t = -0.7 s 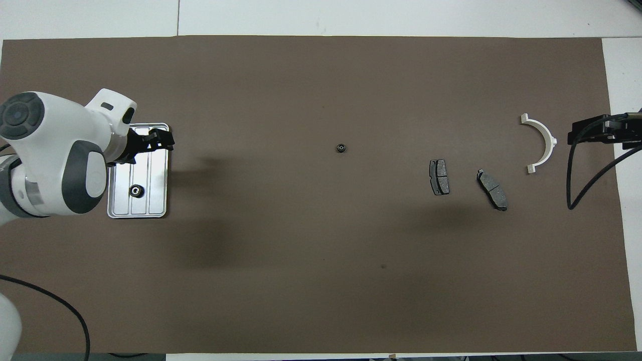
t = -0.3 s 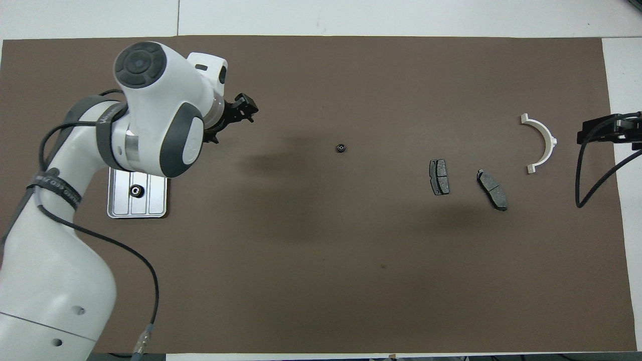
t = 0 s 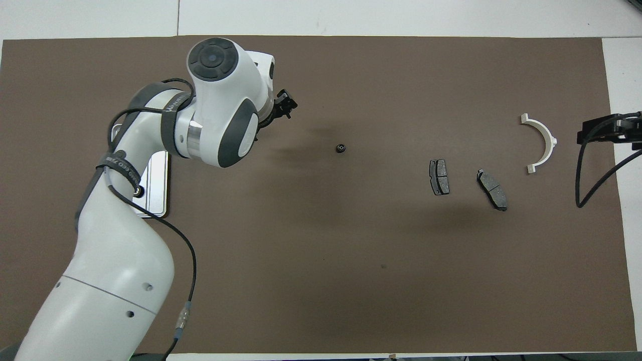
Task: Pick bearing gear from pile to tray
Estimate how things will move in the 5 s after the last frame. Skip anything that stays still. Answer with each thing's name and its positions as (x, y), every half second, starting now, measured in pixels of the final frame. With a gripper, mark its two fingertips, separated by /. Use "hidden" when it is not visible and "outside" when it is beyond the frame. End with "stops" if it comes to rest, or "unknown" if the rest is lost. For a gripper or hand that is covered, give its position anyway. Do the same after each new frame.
small black bearing gear: (341, 148) (341, 148) (341, 148) hidden hidden hidden hidden hidden hidden (223, 133) (156, 150)
robot's left gripper: (285, 113)/(255, 134) (328, 116)/(302, 136) (342, 124)/(314, 144) (349, 132)/(324, 150) (346, 134)/(328, 148) (350, 137)/(332, 151) (348, 140)/(334, 151) (341, 142)/(334, 148) (299, 126)/(292, 132) (209, 155)/(201, 160) (152, 160)/(144, 163)
robot's right gripper: (634, 143)/(582, 138) (629, 142)/(577, 137) (603, 140)/(551, 137) (584, 139)/(532, 137) (594, 134)/(540, 132) (603, 130)/(549, 128) (606, 129)/(552, 126) (604, 129)/(550, 126) (602, 146)/(548, 143) (603, 148)/(549, 146) (608, 147)/(554, 144)

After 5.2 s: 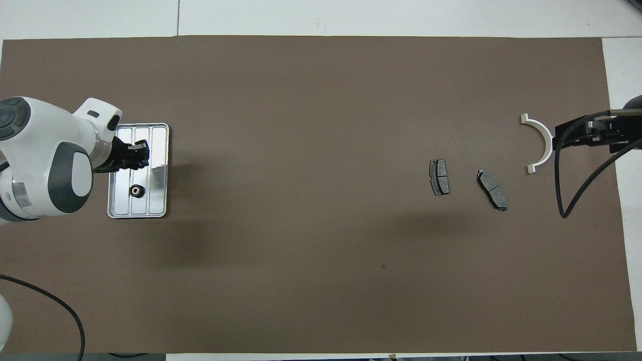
robot's left gripper: (144, 160)/(136, 163) (137, 158)/(128, 161) (143, 156)/(135, 159) (147, 155)/(133, 159) (132, 130)/(95, 143) (97, 148)/(54, 164) (85, 166)/(39, 184) (95, 169)/(49, 185) (88, 169)/(41, 179) stops
robot's right gripper: (611, 146)/(557, 144) (612, 145)/(558, 142) (612, 145)/(558, 142) (614, 144)/(560, 142) (614, 144)/(560, 142) (614, 144)/(560, 141) (614, 144)/(560, 141) (614, 144)/(560, 141) (609, 136)/(556, 133) (580, 131)/(528, 131) (607, 135)/(555, 133)

